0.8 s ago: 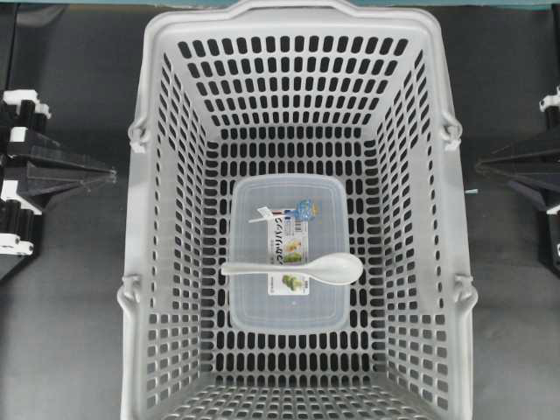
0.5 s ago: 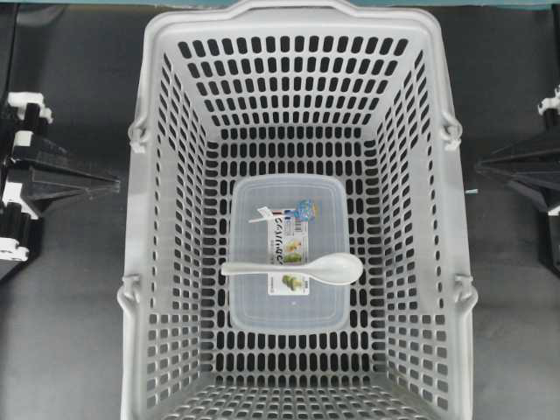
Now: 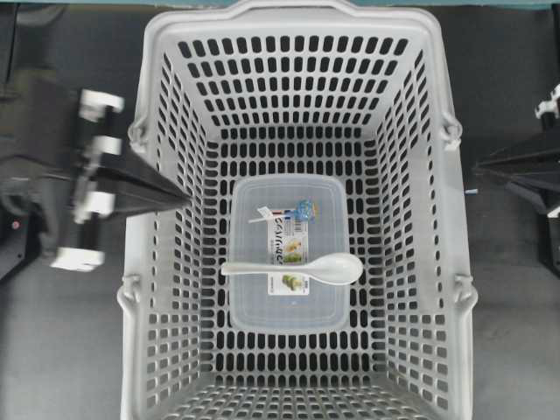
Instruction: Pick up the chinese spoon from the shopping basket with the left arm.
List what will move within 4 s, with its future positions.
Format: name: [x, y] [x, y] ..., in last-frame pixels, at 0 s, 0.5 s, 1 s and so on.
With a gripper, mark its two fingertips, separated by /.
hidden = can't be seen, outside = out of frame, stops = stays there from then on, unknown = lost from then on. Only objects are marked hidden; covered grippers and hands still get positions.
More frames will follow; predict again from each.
white chinese spoon: [296, 269] [296, 269] [296, 269] [296, 269] [299, 263] [306, 252] [309, 246] stops
robot's left gripper: [191, 200]/[190, 206] [262, 230]/[261, 237] [294, 235]/[287, 302] [291, 246]/[285, 308] [290, 266]/[288, 279] [293, 248]/[292, 263] [298, 231]/[297, 249] stops
robot's right gripper: [482, 172]/[481, 159] [477, 193]/[473, 152] [479, 207]/[472, 137] [479, 207]/[472, 137] [478, 208]/[472, 139] [478, 208]/[472, 139] [479, 208]/[472, 139] [479, 208]/[472, 139] [483, 207]/[476, 137]

